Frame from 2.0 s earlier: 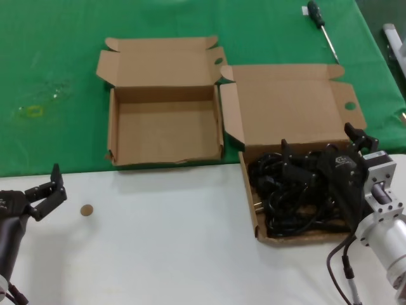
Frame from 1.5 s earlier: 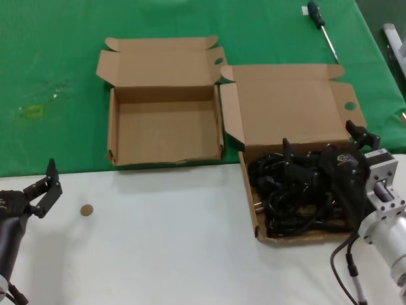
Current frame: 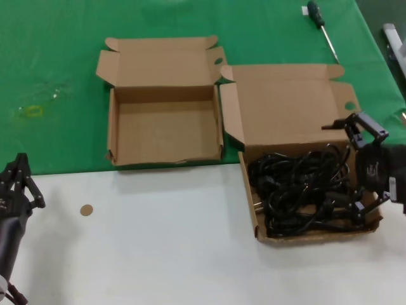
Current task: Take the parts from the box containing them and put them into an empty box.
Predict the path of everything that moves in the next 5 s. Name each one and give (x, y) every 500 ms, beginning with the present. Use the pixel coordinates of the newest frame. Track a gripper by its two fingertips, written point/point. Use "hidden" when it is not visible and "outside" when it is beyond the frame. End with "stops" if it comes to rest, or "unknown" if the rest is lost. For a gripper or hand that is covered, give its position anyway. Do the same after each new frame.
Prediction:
bundled black power cord: (301, 182) (301, 182) (301, 182) (301, 182) (302, 173) (303, 175) (307, 146) (250, 110) (184, 107) (176, 113) (175, 116)
robot's right gripper: (330, 196)/(326, 130) (326, 210)/(308, 149) (326, 202)/(306, 150) (320, 196)/(305, 159) (310, 192)/(302, 172) (311, 188)/(308, 180) (307, 154)/(306, 145) (250, 116)/(249, 107) (186, 110)/(185, 101) (178, 121)/(177, 113) (176, 124)/(174, 113)

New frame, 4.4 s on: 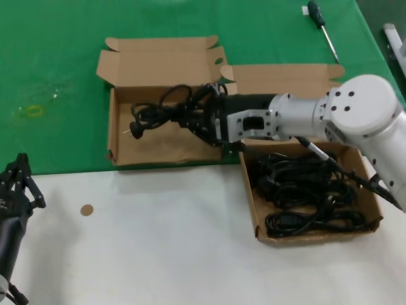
bundled black power cord: (176, 112) (175, 116) (175, 119) stops
robot's left gripper: (22, 158)/(27, 158) (22, 158)/(27, 158) (22, 158)/(27, 158) (22, 158)/(27, 158) (21, 158)/(27, 158) (16, 159)/(32, 158) (5, 162)/(42, 159) outside/(53, 163) outside/(57, 165) stops
robot's right gripper: (177, 119)/(176, 110) (177, 124)/(176, 114) (175, 130)/(173, 111) (187, 138)/(183, 97) (197, 140)/(195, 83) (195, 143)/(206, 80) (200, 140)/(229, 82) (217, 138)/(261, 90) (246, 138)/(300, 105) (282, 143)/(342, 126) (286, 144)/(347, 128)

